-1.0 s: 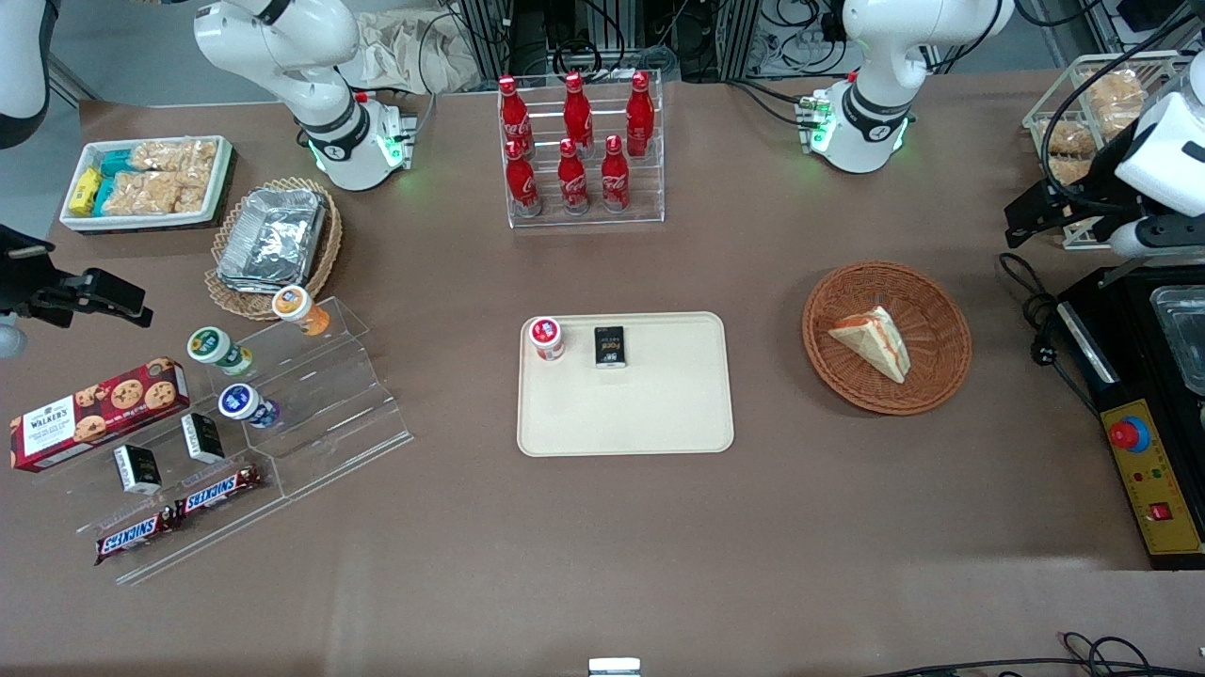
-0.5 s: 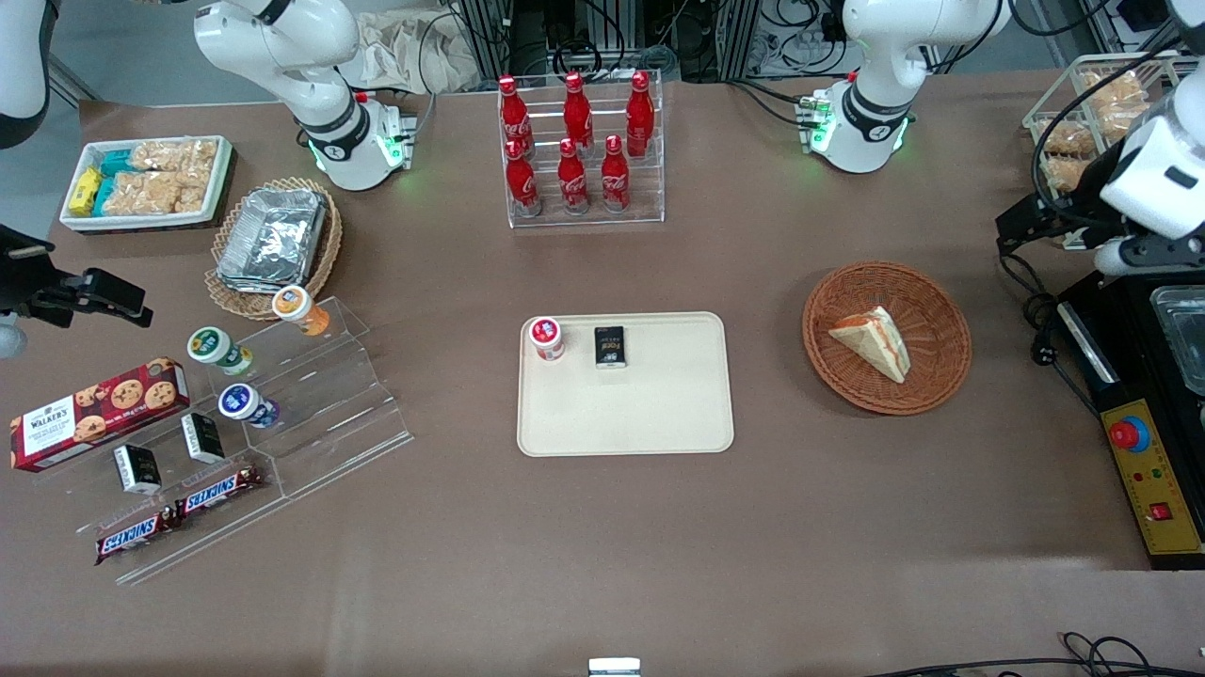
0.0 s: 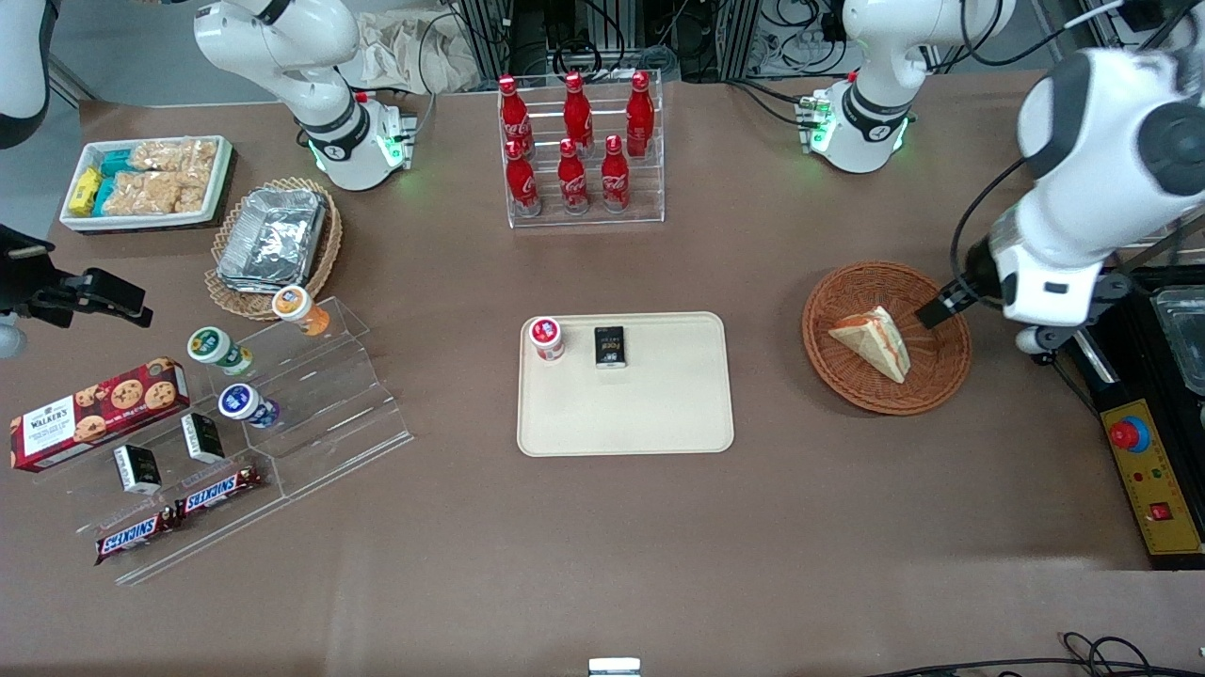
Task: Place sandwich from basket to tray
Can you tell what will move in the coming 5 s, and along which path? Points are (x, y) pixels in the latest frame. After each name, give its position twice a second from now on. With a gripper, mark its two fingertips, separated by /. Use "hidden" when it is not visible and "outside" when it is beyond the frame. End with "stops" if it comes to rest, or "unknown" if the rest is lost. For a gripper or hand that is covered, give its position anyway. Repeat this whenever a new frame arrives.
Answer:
triangular sandwich: (874, 342) (874, 342) (874, 342) (874, 342) (874, 342) (874, 342) (874, 342) (874, 342) (878, 341) (900, 338) (895, 334)
gripper: (927, 320)/(976, 284) (875, 344)/(901, 301) (861, 353)/(884, 311) (859, 348)/(881, 308) (864, 352)/(887, 310) (883, 343)/(910, 299) (876, 339)/(903, 296) (865, 341)/(891, 301) (870, 335)/(881, 317) (895, 328)/(906, 313) (908, 319)/(925, 306)

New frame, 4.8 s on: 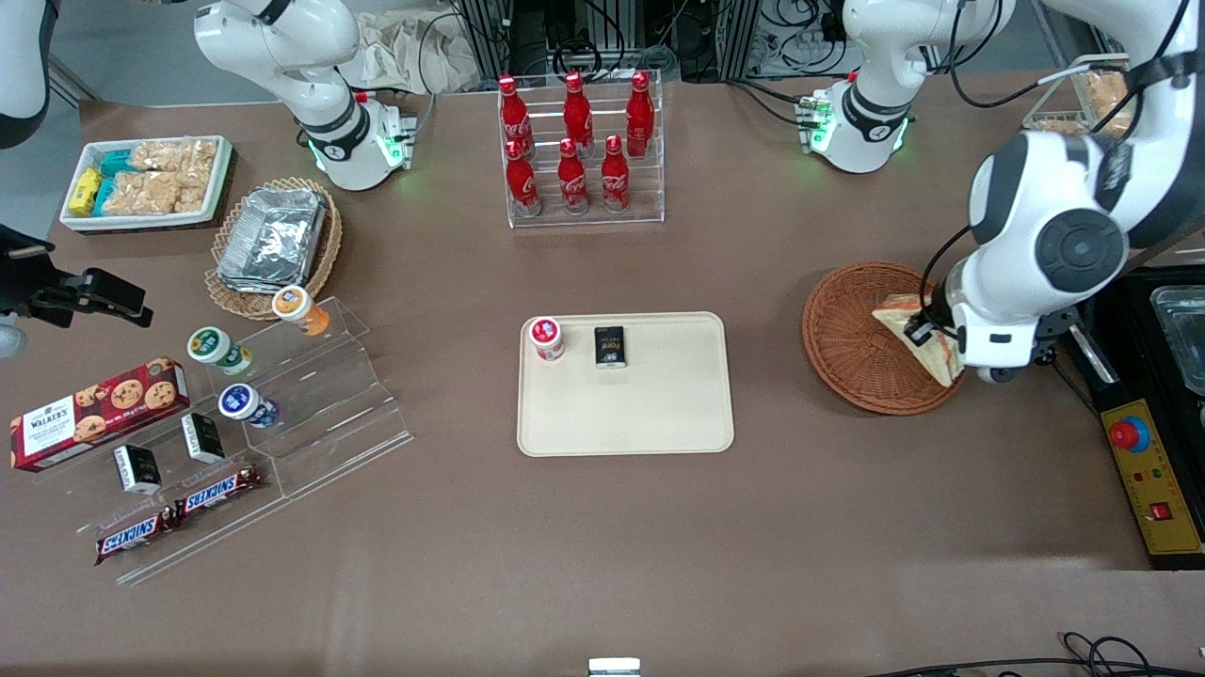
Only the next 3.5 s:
triangular sandwich: (921, 337) (854, 333) (791, 357) (728, 381) (711, 389) hidden (710, 389) (710, 389)
gripper: (919, 323)/(935, 309) (840, 307)/(860, 298) (737, 322)/(757, 317) (706, 360)/(724, 358) (704, 370)/(720, 368) (692, 377)/(733, 371) (776, 371)/(833, 346) (973, 283)/(1041, 257)

